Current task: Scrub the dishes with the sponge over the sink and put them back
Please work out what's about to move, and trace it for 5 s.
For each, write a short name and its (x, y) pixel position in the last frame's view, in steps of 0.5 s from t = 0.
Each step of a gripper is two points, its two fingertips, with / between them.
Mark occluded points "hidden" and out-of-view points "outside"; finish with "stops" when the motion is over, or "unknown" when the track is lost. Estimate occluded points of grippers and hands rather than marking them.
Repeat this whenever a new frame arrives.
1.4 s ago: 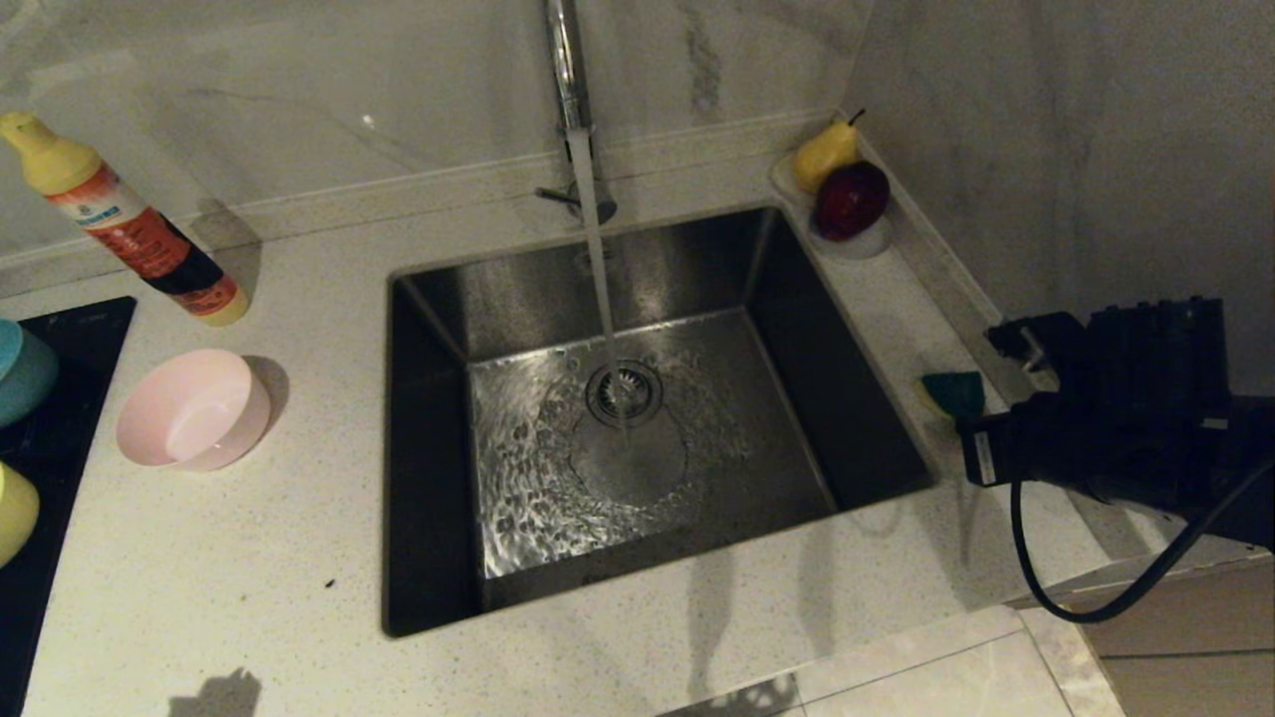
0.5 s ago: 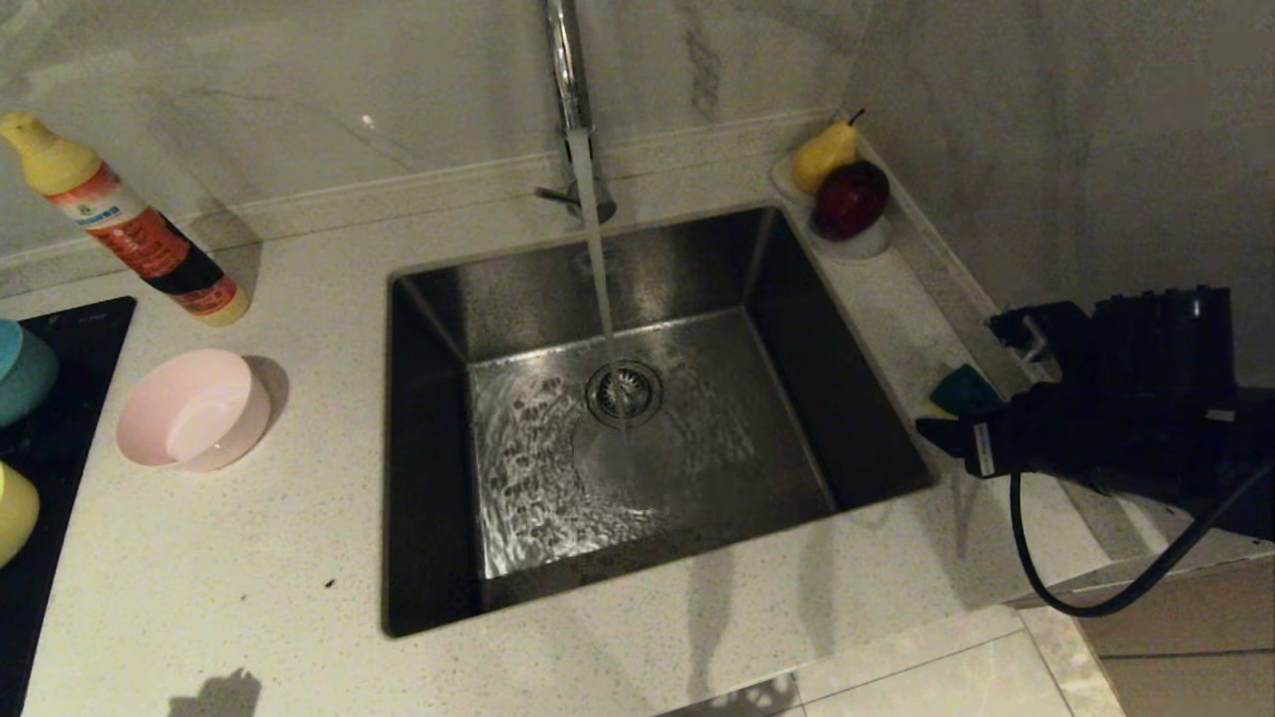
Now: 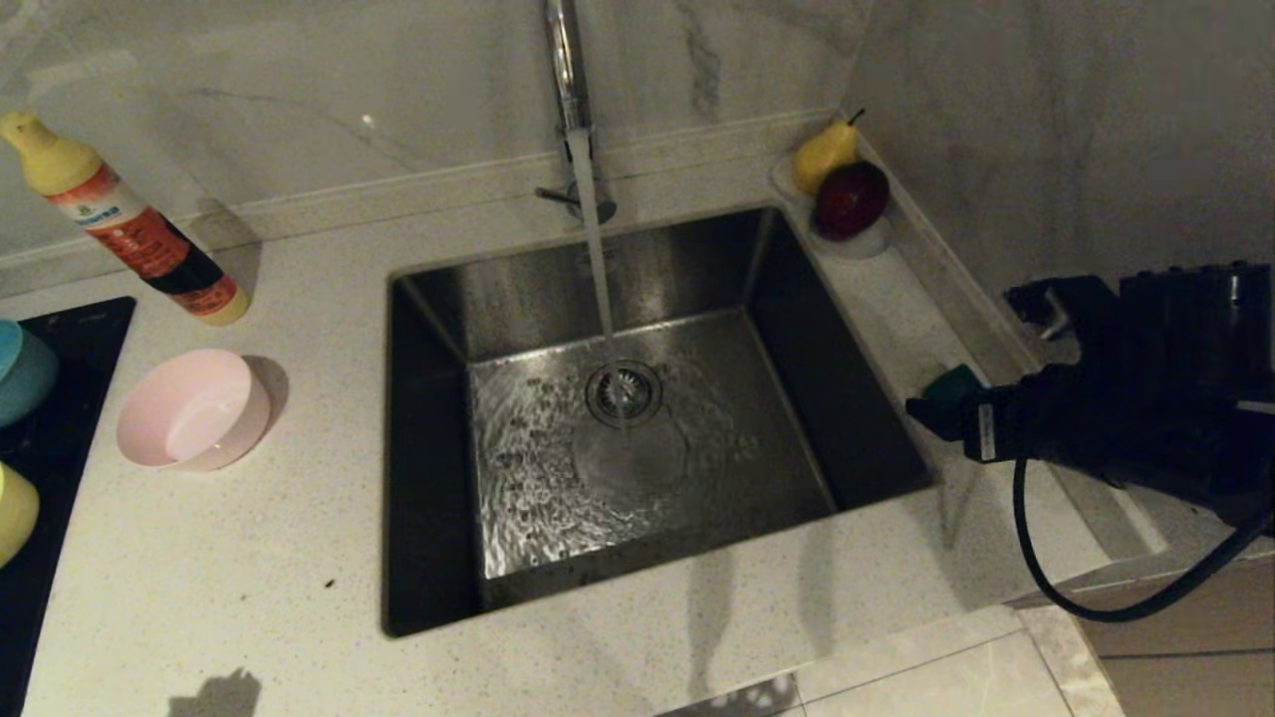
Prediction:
robot's right gripper: (900, 414)/(994, 400) (940, 386)/(1013, 374) (1036, 373)/(1037, 372) (1231, 453)/(1232, 452) outside outside outside outside stops

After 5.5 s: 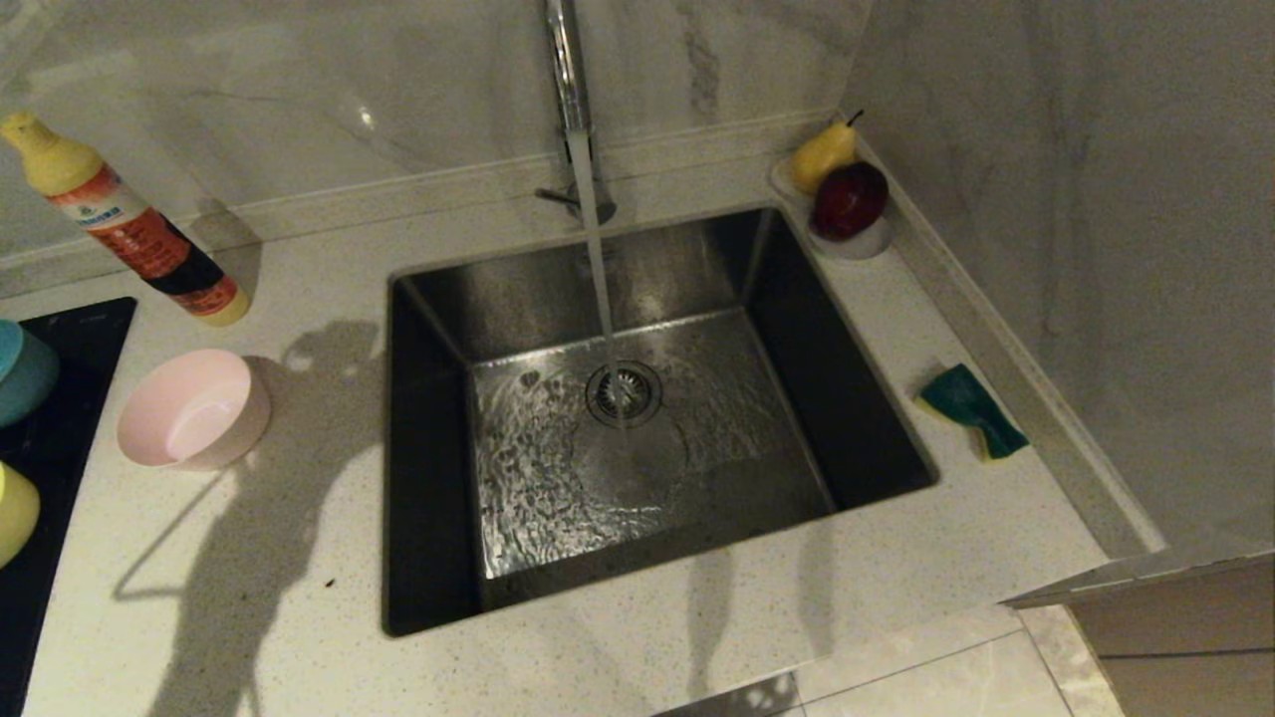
chrome faucet lever: (558, 197) (558, 197) (558, 197) (558, 197) (558, 197) (558, 197) (557, 195) (556, 191) (555, 184) (553, 175) (552, 170)
robot's left gripper: outside (354, 193)/(355, 193) (486, 240)/(487, 239) (509, 241)/(510, 240) (528, 237)/(528, 236) (534, 224)/(535, 223) (531, 202)/(532, 202) (537, 200)/(537, 199) (539, 186)/(540, 186) (537, 182)/(538, 181) (532, 201)/(532, 200)

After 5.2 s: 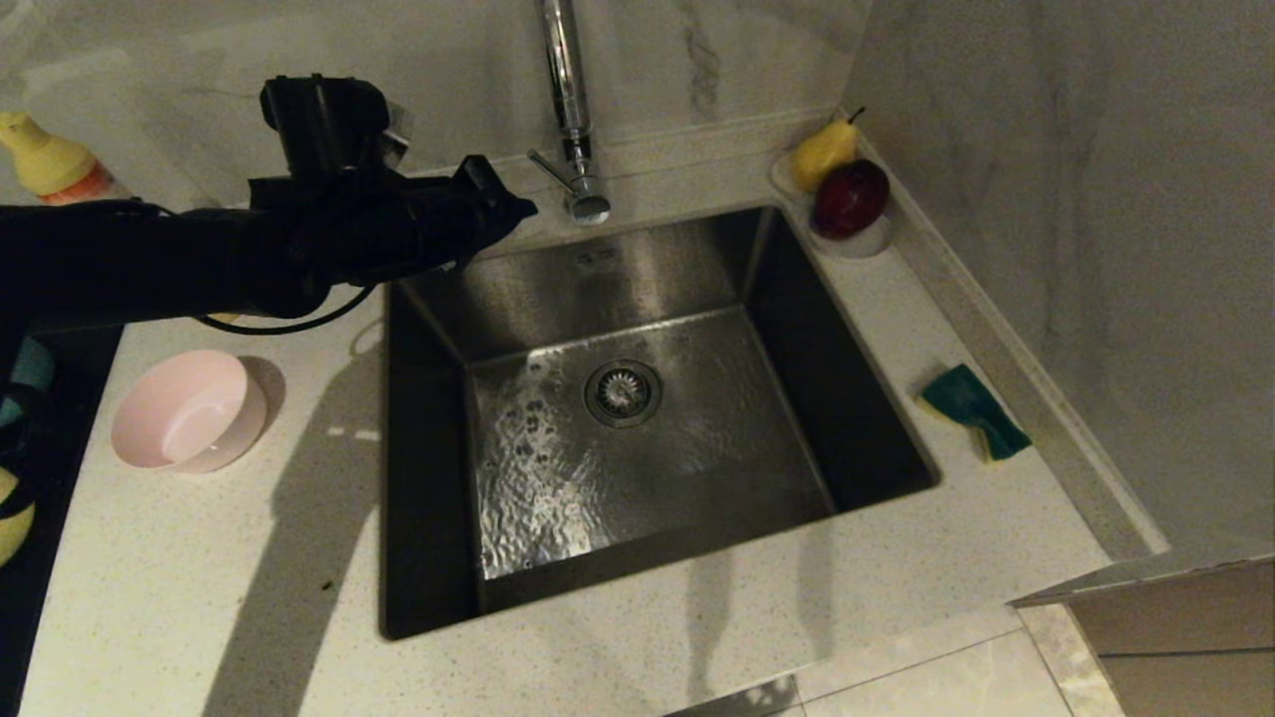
robot's left gripper: (526, 207)/(526, 206) (525, 187)/(525, 186) (531, 170)/(532, 169) (539, 176)/(540, 175) (533, 171)/(534, 170) (516, 161)/(516, 160) (496, 98)/(497, 97) (506, 97)/(506, 95) (362, 108)/(363, 107) (20, 228)/(22, 227) outside

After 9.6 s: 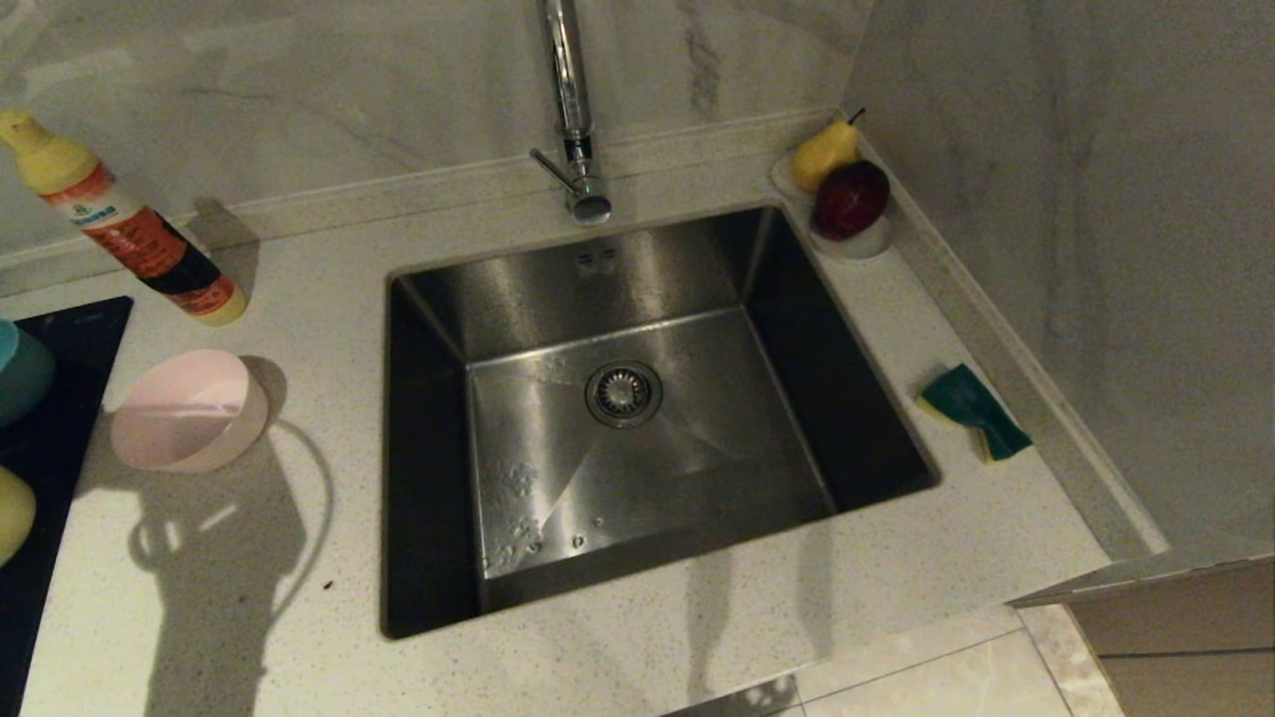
yellow bowl: (4, 514) (4, 514) (4, 514) (4, 514) (2, 517) (0, 520) hidden hidden hidden (29, 432) (70, 427)
robot's left gripper: outside outside outside/(14, 459) outside/(35, 476) outside/(20, 495) outside outside outside outside (74, 378)/(76, 377) (135, 376)/(136, 376)

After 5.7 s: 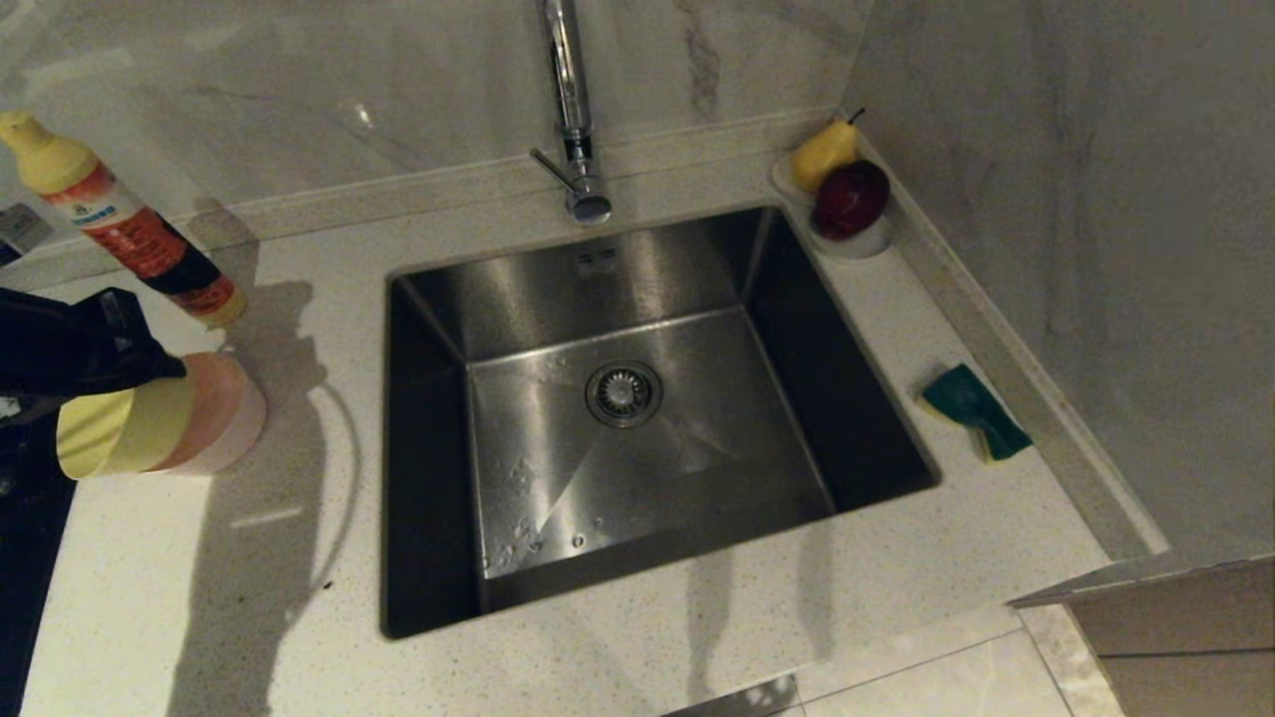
yellow bowl: (124, 420) (139, 405) (135, 424) (125, 438) (98, 448) (105, 454) (109, 452) stops
pink bowl: (191, 412) (189, 414) (173, 429) (160, 440) (149, 444) (140, 453) stops
robot's left gripper: (172, 370)/(173, 370) (184, 352)/(185, 351) (191, 386)/(193, 385) (183, 401)/(184, 401) (160, 411)/(162, 410) (163, 422)/(164, 421) (137, 425)/(188, 412) (82, 364)/(181, 332) (15, 369)/(17, 368) outside outside

